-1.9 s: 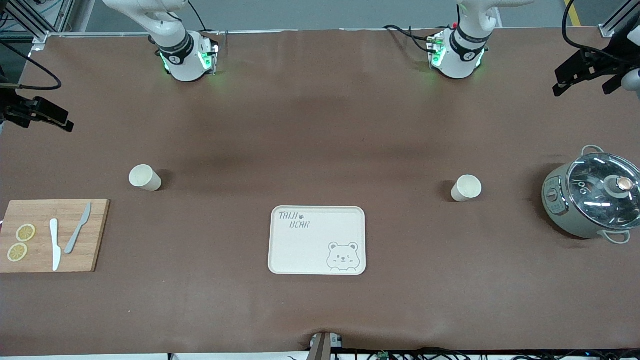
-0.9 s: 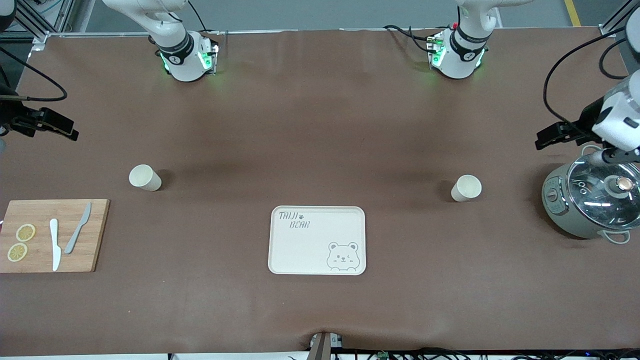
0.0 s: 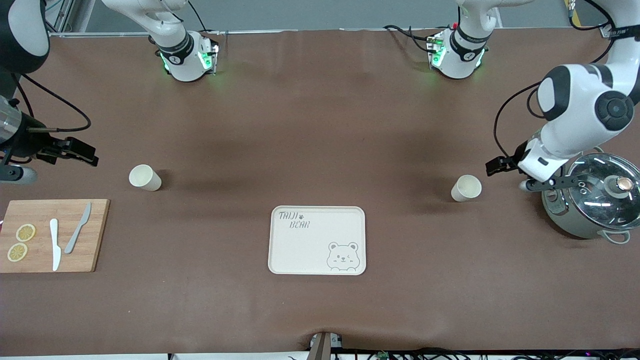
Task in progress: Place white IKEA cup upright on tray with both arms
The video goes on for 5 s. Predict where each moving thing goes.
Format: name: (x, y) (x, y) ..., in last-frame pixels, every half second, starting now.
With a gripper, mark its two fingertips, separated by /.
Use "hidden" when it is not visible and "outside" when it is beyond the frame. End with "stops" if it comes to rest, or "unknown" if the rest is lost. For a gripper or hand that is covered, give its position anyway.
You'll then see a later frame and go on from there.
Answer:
white cup: (145, 178) (145, 178) (145, 178) (145, 178) (145, 178) (145, 178) (145, 178) (144, 179) (136, 185) (128, 192) (146, 206)
white cup: (466, 188) (466, 188) (466, 188) (463, 187) (443, 194) (422, 201) (399, 208) (359, 214) (354, 218) (349, 223) (347, 225)
robot's left gripper: (489, 173)/(518, 171) (474, 183)/(499, 180) (469, 190)/(484, 189) (470, 186)/(471, 186) (465, 191)/(466, 191) (437, 198)/(438, 198) (406, 204)/(406, 204) (362, 208)/(363, 208) (352, 217)/(353, 217) (346, 225)/(356, 215) (366, 237)/(385, 217)
robot's right gripper: (56, 161)/(94, 162) (75, 172)/(110, 174) (77, 173)/(109, 177) (73, 174)/(103, 181) (92, 182)/(118, 189) (107, 170)/(131, 177) (116, 171)/(132, 175) (128, 177)/(136, 179) (137, 172)/(138, 172) (116, 185)/(117, 185) (121, 201)/(122, 201)

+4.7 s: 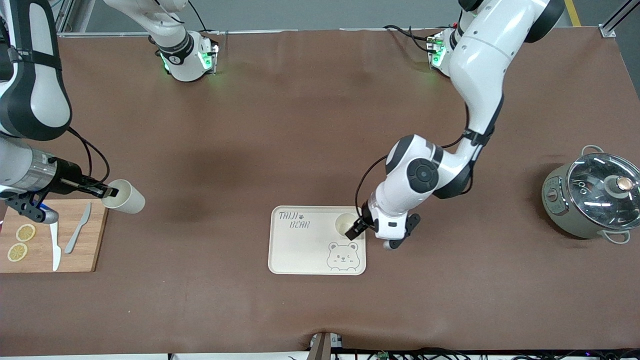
white cup: (124, 197) (166, 215) (238, 239) (284, 228) stops
robot's left gripper: (348, 233)/(363, 218) (389, 236)/(409, 214) (436, 226)/(458, 205) (483, 213)/(510, 195) (528, 187)/(562, 174) (567, 165)/(606, 155) (583, 152)/(624, 142) (573, 127)/(617, 118) (565, 119)/(608, 112) (559, 118)/(603, 112) (538, 117)/(582, 113)
robot's right gripper: (115, 192)/(116, 192) (156, 209)/(157, 209) (234, 231)/(235, 232) (280, 220)/(280, 221) (282, 219)/(282, 220) (279, 215)/(285, 223) (273, 209)/(289, 230) (268, 201)/(285, 223) (255, 214)/(271, 239) (187, 206)/(202, 235) (111, 182)/(135, 203)

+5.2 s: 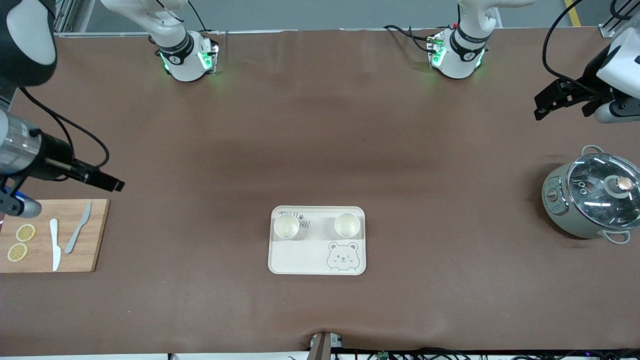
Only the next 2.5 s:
robot's left gripper: (538, 117)/(581, 113) (534, 118)/(577, 116) (529, 122)/(572, 120) (530, 125)/(572, 123) (539, 125)/(582, 123) (546, 122)/(589, 120)
robot's right gripper: (89, 171)/(120, 186) (41, 146)/(80, 145) (48, 142)/(86, 140) (45, 136)/(84, 133) (30, 133)/(70, 132) (29, 133)/(70, 131)

